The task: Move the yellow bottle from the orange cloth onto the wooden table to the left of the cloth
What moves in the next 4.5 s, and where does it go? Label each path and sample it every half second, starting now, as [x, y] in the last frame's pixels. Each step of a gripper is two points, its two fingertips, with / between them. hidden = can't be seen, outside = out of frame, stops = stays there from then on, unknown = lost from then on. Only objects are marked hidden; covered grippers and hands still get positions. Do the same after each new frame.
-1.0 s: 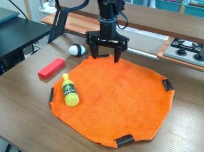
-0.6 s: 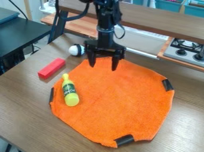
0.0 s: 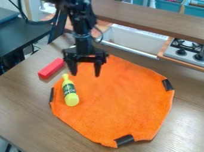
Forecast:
yellow bottle with green label: [70, 91] [70, 91] [69, 91] [68, 91] [65, 90] [56, 88] [39, 94] [29, 99] [27, 101] [32, 100]
black robot gripper: [74, 76]/[97, 76] [64, 89]/[87, 90] [61, 92]/[82, 92] [59, 95]/[78, 95] [58, 95]/[74, 94] [49, 94]/[64, 91] [31, 99]/[47, 97] [20, 104]/[39, 102] [17, 106]/[40, 102] [18, 96]/[43, 94]

